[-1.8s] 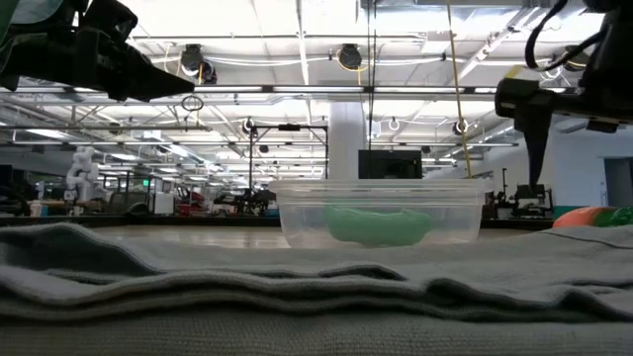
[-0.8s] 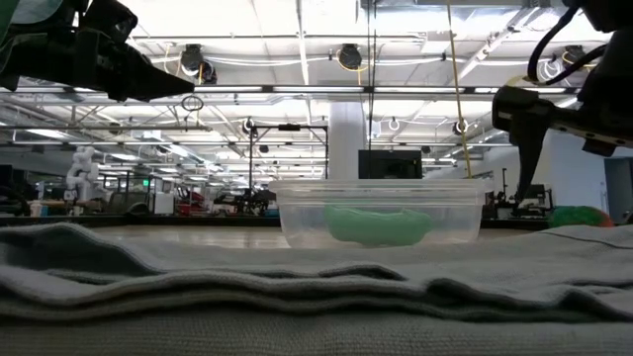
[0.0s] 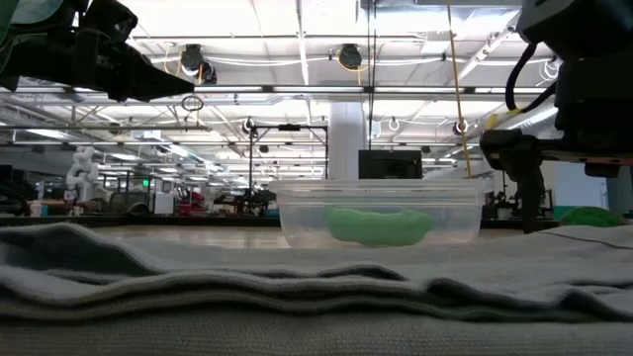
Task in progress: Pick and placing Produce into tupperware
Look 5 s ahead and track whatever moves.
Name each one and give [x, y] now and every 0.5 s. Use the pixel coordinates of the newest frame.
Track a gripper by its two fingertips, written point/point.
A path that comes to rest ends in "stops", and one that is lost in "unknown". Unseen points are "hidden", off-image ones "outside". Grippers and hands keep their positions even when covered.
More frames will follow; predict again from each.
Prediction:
orange toy carrot: [590, 224] [581, 217] [571, 209] [545, 183] [494, 127] [441, 74] [429, 78] [414, 109] [400, 150] [386, 170] [390, 187]
robot's right gripper: outside/[528, 237] [623, 256]/[545, 244] [605, 254]/[550, 244] [576, 202]/[526, 197] [515, 115]/[477, 122] [431, 69]/[417, 91] [415, 74]/[406, 97] [396, 103]/[392, 125] [380, 146]/[377, 165] [367, 170]/[364, 186] [370, 191]/[364, 202]

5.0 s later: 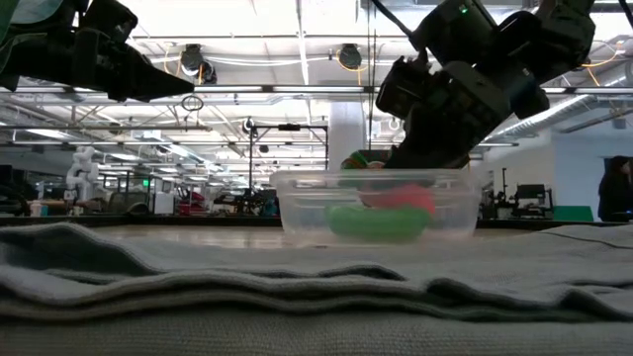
orange toy carrot: [390, 187] [394, 189] [394, 190] [393, 191] [395, 193] [408, 210] [411, 214] [403, 218] [395, 222] stops
robot's right gripper: [370, 191]/[364, 202] [379, 194]/[368, 202] [381, 197]/[369, 204] [375, 197]/[367, 204] [380, 201]/[369, 206] [382, 202]/[370, 208] [381, 200]/[368, 206] [367, 151]/[357, 159] [366, 156]/[364, 158] [367, 71]/[367, 71] [428, 57]/[428, 57]

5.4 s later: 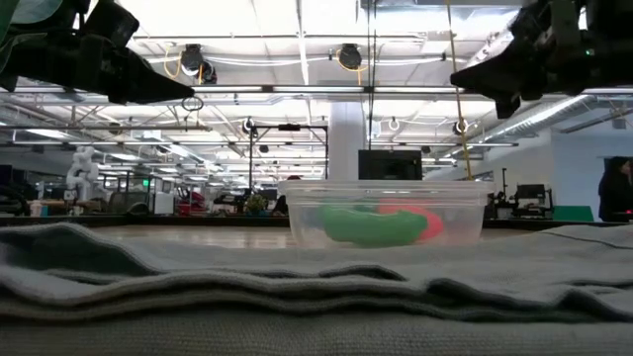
robot's left gripper: [194, 92]/[194, 92] [174, 93]/[174, 93] [165, 106]/[165, 106] [169, 99]/[169, 99] [172, 91]/[171, 91] [172, 91]/[171, 91] [172, 93]/[172, 92] [172, 93]/[172, 93] [172, 93]/[172, 93] [171, 96]/[171, 96] [170, 98]/[170, 98]
robot's right gripper: [451, 79]/[451, 79] [464, 82]/[464, 82] [469, 93]/[469, 93] [461, 110]/[461, 110] [450, 134]/[450, 134] [422, 157]/[422, 159] [412, 151]/[414, 155] [414, 159]/[420, 169] [409, 163]/[426, 177] [403, 196]/[428, 210] [400, 214]/[427, 227]

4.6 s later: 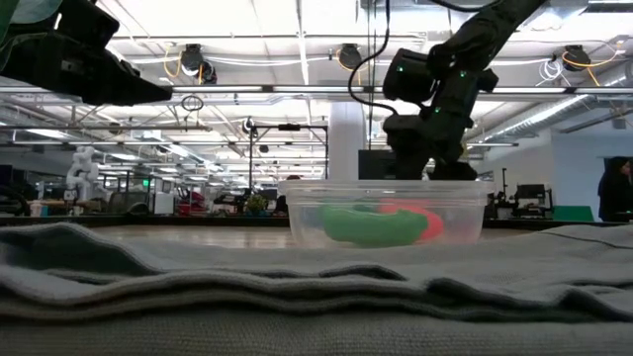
robot's right gripper: [398, 197]/[424, 212] [402, 220]/[428, 232] [395, 221]/[420, 231] [403, 224]/[420, 231] [404, 222]/[415, 228] [405, 216]/[411, 219] [405, 197]/[408, 200] [440, 206]/[441, 207] [483, 147]/[475, 161] [525, 165]/[511, 187] [546, 207]/[522, 221]

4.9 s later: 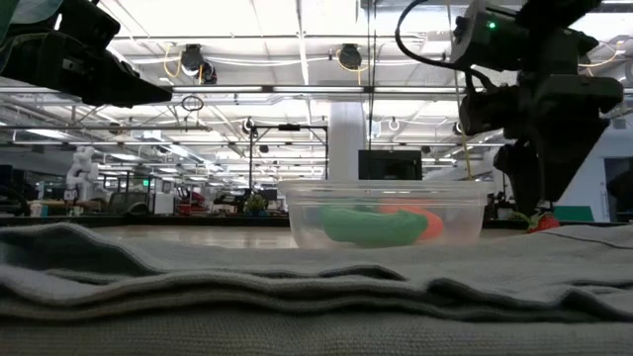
red toy strawberry: [541, 225] [541, 225] [541, 225] [540, 226] [534, 219] [521, 202] [498, 168] [471, 136] [439, 119] [389, 129] [352, 152]
robot's right gripper: [545, 200]/[522, 214] [557, 228]/[529, 233] [555, 240]/[526, 243] [547, 243]/[529, 244] [534, 228]/[522, 231] [521, 208]/[511, 212] [502, 174]/[492, 180] [474, 133]/[467, 142] [447, 121]/[442, 130] [392, 129]/[386, 138] [354, 157]/[351, 165]

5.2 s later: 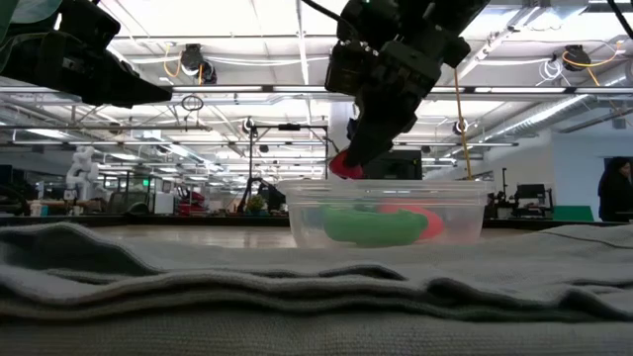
red toy strawberry: [346, 165] [338, 171] [334, 179] [336, 191] [341, 205] [343, 217] [343, 229] stops
robot's left gripper: [170, 98]/[170, 98] [171, 98]/[170, 98] [170, 98]/[170, 98] [170, 99]/[170, 99] [170, 99]/[170, 99] [170, 99]/[170, 99] [170, 99]/[170, 99] [170, 99]/[170, 99] [175, 92]/[175, 92] [178, 85]/[178, 85] [178, 73]/[178, 73]
robot's right gripper: [347, 164]/[344, 172] [340, 171]/[334, 179] [331, 184]/[324, 190] [333, 187]/[326, 193] [340, 205]/[334, 208] [345, 209]/[336, 211] [345, 209]/[336, 211] [339, 182]/[331, 185] [349, 89]/[347, 92] [374, 18]/[374, 18] [429, 36]/[429, 36]

